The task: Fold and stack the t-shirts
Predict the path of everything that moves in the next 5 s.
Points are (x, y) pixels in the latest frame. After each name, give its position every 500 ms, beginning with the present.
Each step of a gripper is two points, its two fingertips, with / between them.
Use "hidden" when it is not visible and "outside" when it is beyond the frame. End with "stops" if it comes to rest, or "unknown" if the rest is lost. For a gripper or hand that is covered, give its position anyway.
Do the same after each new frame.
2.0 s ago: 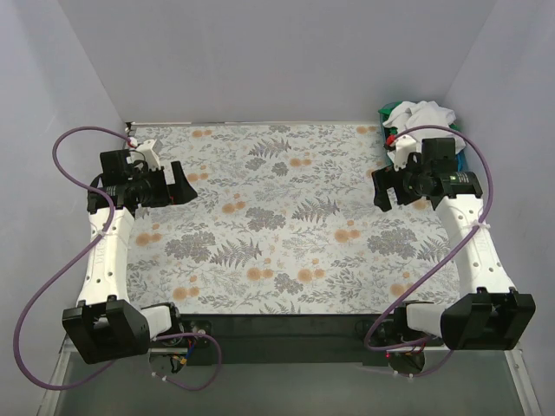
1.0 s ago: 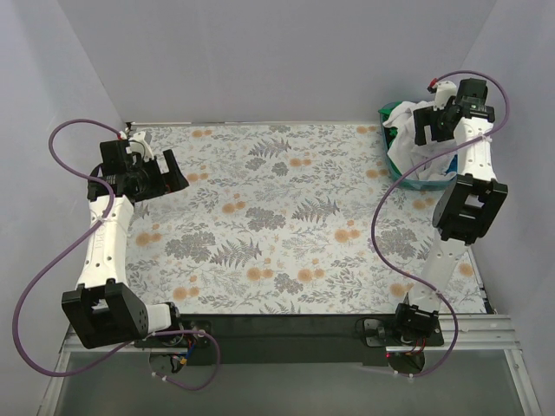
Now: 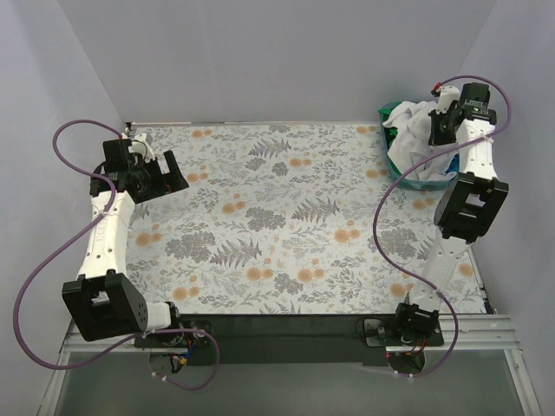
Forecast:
white t-shirt: (421, 140) (423, 135) (393, 135) (317, 171) (278, 178) (276, 218) (276, 219) (276, 219) (277, 217) (269, 209) (253, 197)
robot's left gripper: (160, 194)/(188, 184) (163, 187)/(191, 177) (166, 185)/(193, 174) (165, 184)/(192, 173) (163, 184)/(191, 175) (194, 202)/(215, 204) (249, 239)/(261, 254) (272, 248)/(279, 268) (273, 257)/(273, 259) (299, 129)/(301, 130) (187, 141)/(189, 141)
robot's right gripper: (431, 142)/(431, 142) (465, 61)/(465, 61) outside (341, 19)/(341, 19) (286, 118)/(303, 94) (305, 183)/(324, 163) (313, 238)/(327, 227) (322, 233)/(336, 228) (323, 226)/(336, 221) (334, 218)/(349, 215) (306, 213)/(320, 208)

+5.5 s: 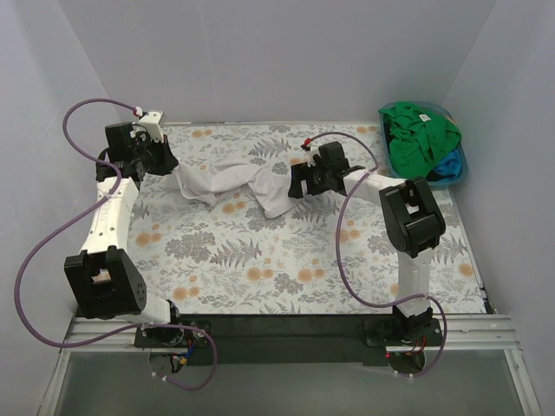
white t-shirt: (236, 184) (246, 180) (262, 157) (270, 177) (271, 201) (272, 204) (276, 212) (277, 214) (278, 215) (289, 219) (289, 219)
robot's left gripper: (176, 161)/(178, 161) (177, 161)/(179, 162) (168, 115)/(170, 115) (175, 238)/(186, 248) (170, 191)/(182, 194) (193, 199)/(202, 200) (186, 183)/(200, 185) (198, 176)/(211, 176) (211, 176)/(212, 177) (228, 233)/(232, 247) (218, 203)/(228, 207)
robot's right gripper: (289, 194)/(308, 189) (298, 185)/(298, 185) (355, 117)/(355, 117) (353, 218)/(367, 202) (348, 198)/(360, 186) (328, 219)/(335, 213) (334, 245)/(341, 234) (341, 210)/(352, 200) (357, 192)/(371, 185) (355, 194)/(368, 189) (339, 209)/(348, 204)

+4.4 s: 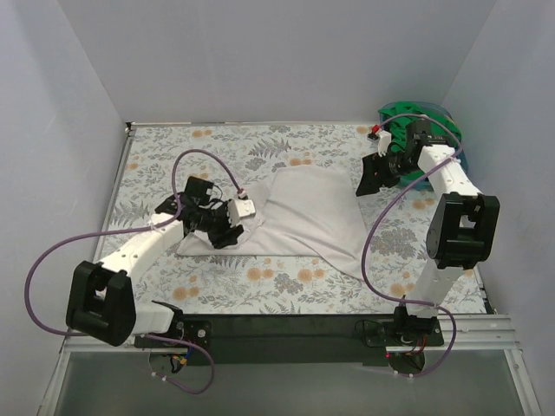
robot's left gripper: (233, 228)/(237, 242) (215, 201)/(225, 206) (232, 195)/(244, 196) (260, 203)/(265, 204) (273, 209)/(280, 219) (283, 222)/(288, 231) (294, 232)/(298, 244) (290, 226)/(292, 231) (284, 220)/(285, 222) (251, 206)/(252, 207) (234, 203)/(235, 204)
robot's right gripper: (356, 194)/(369, 188) (340, 206)/(349, 201) (334, 232)/(343, 227) (338, 225)/(347, 221) (340, 223)/(349, 219) (341, 221)/(347, 219) (344, 224)/(349, 222) (344, 226)/(350, 224) (344, 235)/(349, 233) (345, 242)/(354, 237) (356, 169)/(365, 166)

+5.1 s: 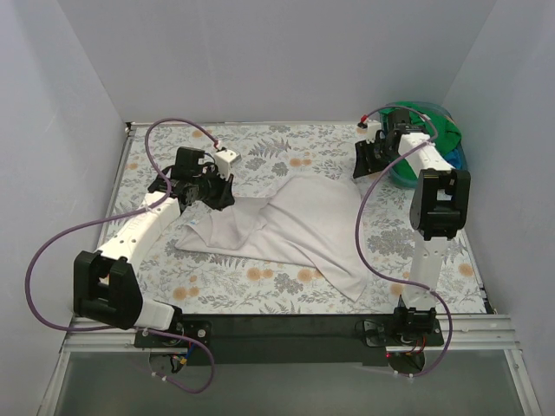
white t-shirt: (290, 228) (289, 228) (288, 227) (287, 228) (285, 232) (285, 232) (285, 232) (274, 213) (269, 160) (259, 153) (240, 142)
robot's left gripper: (233, 201)/(235, 202) (229, 196)/(230, 197) (219, 192)/(221, 192) (216, 191)/(218, 192) (218, 194)/(220, 194) (218, 194)/(220, 194) (217, 193)/(219, 194) (182, 138)/(184, 139) (134, 81)/(137, 81) (166, 100)/(168, 101) (122, 45)/(125, 45)
robot's right gripper: (353, 176)/(362, 174) (342, 178)/(352, 175) (349, 174)/(349, 174) (337, 212)/(338, 210) (332, 225)/(338, 219) (329, 236)/(335, 229) (331, 234)/(331, 234) (343, 171)/(343, 171) (384, 95)/(384, 95) (367, 99)/(367, 99) (373, 60)/(373, 60)

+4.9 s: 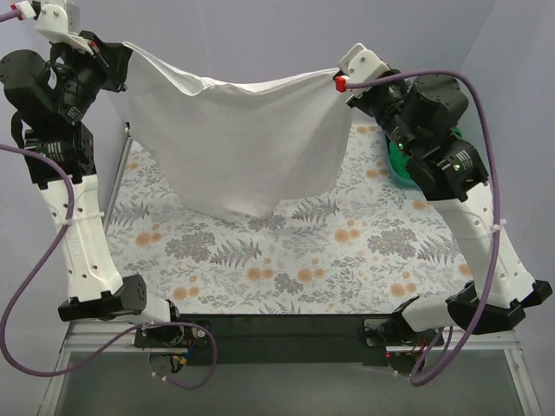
white t-shirt: (238, 140) (253, 184) (269, 232) (265, 255) (267, 239) (266, 218) (264, 220) (263, 228) stops
robot's left gripper: (128, 44)/(130, 44) (68, 91)/(73, 92) (75, 110)/(80, 111) (167, 166)/(169, 166) (181, 168)/(183, 168) (183, 143)/(185, 143) (182, 160)/(184, 160) (181, 179)/(183, 179) (183, 194)/(185, 194) (183, 198)/(185, 198) (184, 203)/(186, 204)
robot's right gripper: (361, 65)/(361, 65) (469, 68)/(469, 68) (455, 81)/(455, 81) (339, 160)/(339, 160) (346, 158)/(346, 158) (345, 145)/(345, 145) (348, 152)/(348, 152) (349, 170)/(349, 170) (350, 183)/(350, 183) (349, 187)/(349, 187) (349, 188)/(349, 188)

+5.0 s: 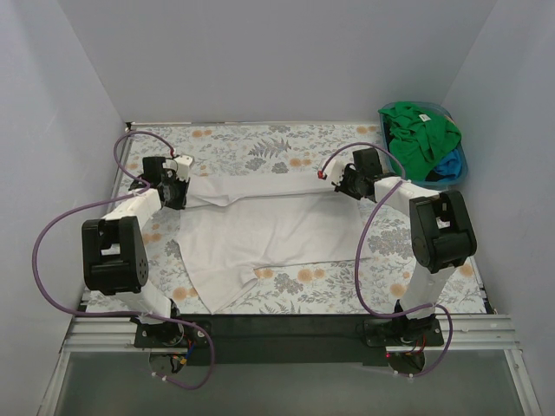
white t-shirt: (263, 230) (263, 230) (263, 230) (263, 230) (263, 229) (262, 227) (253, 211) stops
robot's left gripper: (184, 202)/(186, 203) (185, 209)/(187, 210) (189, 216)/(191, 217) (176, 195)/(186, 199) (180, 188)/(186, 188) (176, 191)/(183, 190) (172, 171)/(183, 169) (166, 168)/(181, 172) (190, 243)/(201, 253) (191, 262)/(202, 274) (193, 272)/(202, 285)
robot's right gripper: (349, 188)/(349, 188) (349, 189)/(349, 189) (350, 191)/(351, 187) (346, 181)/(355, 163) (334, 175)/(339, 168) (336, 182)/(342, 175) (332, 170)/(343, 158) (340, 170)/(350, 153) (347, 247)/(351, 232) (349, 243)/(351, 238) (349, 238)/(349, 238)

